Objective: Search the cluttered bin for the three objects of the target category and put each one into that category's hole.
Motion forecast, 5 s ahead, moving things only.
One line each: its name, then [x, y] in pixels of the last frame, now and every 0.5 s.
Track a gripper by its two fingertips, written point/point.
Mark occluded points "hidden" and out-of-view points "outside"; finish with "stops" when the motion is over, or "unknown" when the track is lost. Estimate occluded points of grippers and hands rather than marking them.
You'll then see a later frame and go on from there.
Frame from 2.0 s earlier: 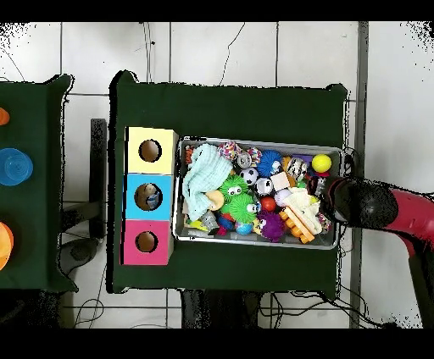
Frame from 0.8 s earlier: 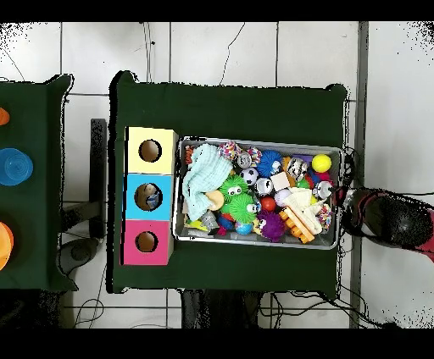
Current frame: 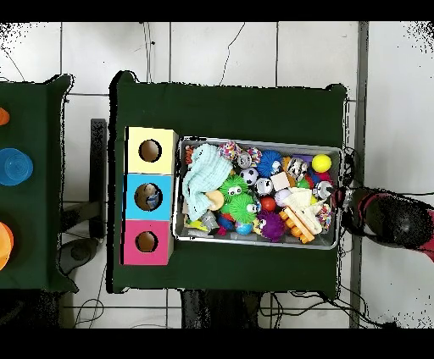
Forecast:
gripper: [333, 187]/[346, 188] [322, 182]/[335, 183] [299, 178]/[313, 177] [269, 175]/[284, 172] [272, 188]/[286, 186] [282, 200]/[296, 200] [280, 206]/[294, 207] [277, 209]/[291, 210] [280, 210]/[294, 212] [274, 201]/[288, 202] [260, 193]/[275, 193]

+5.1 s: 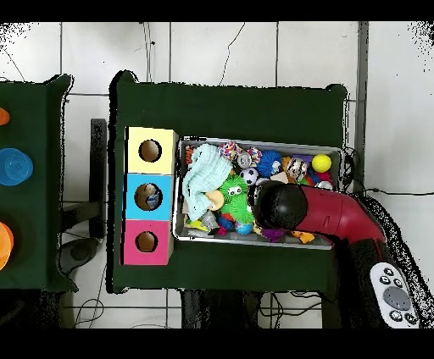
gripper: [261, 192]/[275, 192] [276, 188]/[290, 190] [257, 190]/[270, 191] [229, 188]/[242, 187] [234, 194]/[247, 195] [241, 202]/[254, 204] [237, 200]/[250, 202] [233, 203]/[245, 205] [238, 197]/[251, 200] [248, 192]/[262, 196] [264, 175]/[278, 179]

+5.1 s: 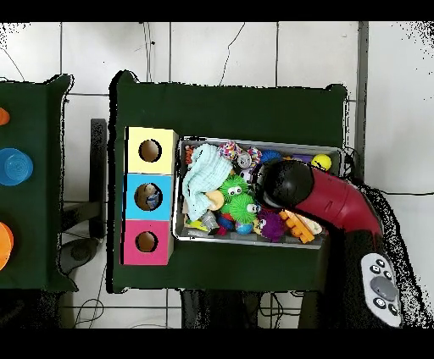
gripper: [265, 174]/[279, 178] [282, 160]/[296, 165] [276, 159]/[289, 163] [272, 158]/[285, 161] [271, 157]/[284, 160] [262, 161]/[276, 163] [259, 165]/[273, 167] [256, 172]/[269, 174] [242, 172]/[255, 174] [237, 174]/[249, 175] [250, 173]/[263, 175]

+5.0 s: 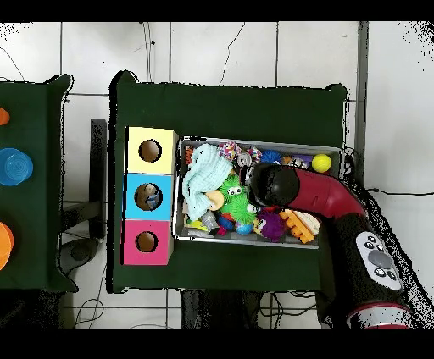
red and silver can: hidden [264, 186] [264, 186] [264, 186] [264, 186] [264, 186] [265, 184] [265, 182] [265, 182] [265, 180] [264, 177]
gripper: [250, 173]/[263, 175] [264, 182]/[277, 184] [264, 192]/[276, 194] [251, 198]/[264, 199] [249, 200]/[262, 203] [260, 204]/[273, 208] [263, 200]/[274, 203] [263, 198]/[275, 202] [263, 196]/[274, 200] [261, 194]/[273, 198] [259, 191]/[270, 194]

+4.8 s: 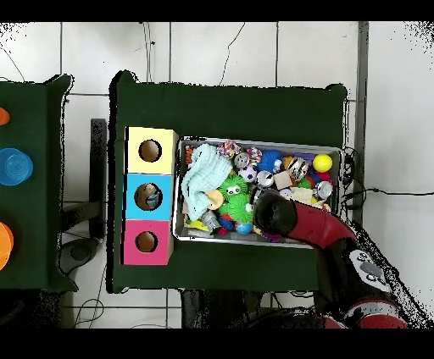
multicolored rope knot: [229, 149] [228, 148] [227, 148] [224, 146] [221, 146] [219, 145] [213, 141] [212, 134] stops
small silver can: [241, 161] [239, 159] [238, 158] [236, 158] [235, 158] [234, 158] [230, 157] stops
mini soccer ball: [248, 174] [245, 172] [243, 171] [242, 169] [241, 169] [240, 168] [236, 166] [231, 165] stops
red and silver can: [264, 179] [264, 175] [263, 174] [262, 171] [261, 171] [260, 171] [257, 170] [255, 171] [253, 169] stops
green spiky ball with eyes: [233, 188] [232, 188] [231, 188] [231, 188] [231, 188] [230, 187] [228, 186] [223, 184] stops
gripper: [260, 192]/[271, 196] [258, 189]/[269, 192] [257, 187]/[268, 191] [255, 184]/[267, 188] [253, 181]/[265, 185] [252, 179]/[264, 183] [248, 177]/[260, 181] [240, 174]/[251, 179] [245, 174]/[245, 174] [245, 175]/[245, 175] [244, 170]/[244, 170]

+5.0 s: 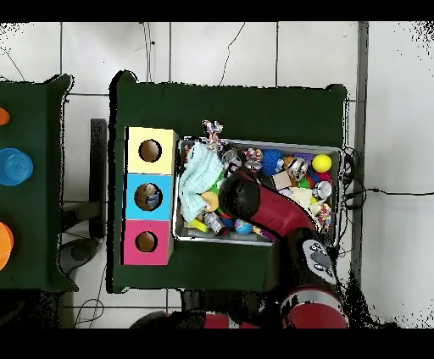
multicolored rope knot: [213, 133] [207, 124] [201, 125] [203, 132] stops
gripper: [244, 170]/[244, 170] [235, 164]/[235, 164] [244, 164]/[244, 164] [254, 172]/[257, 174] [247, 172]/[258, 178] [245, 168]/[256, 175] [238, 168]/[249, 174] [216, 180]/[228, 186] [224, 188]/[235, 195] [233, 194]/[244, 202] [233, 195]/[244, 202]

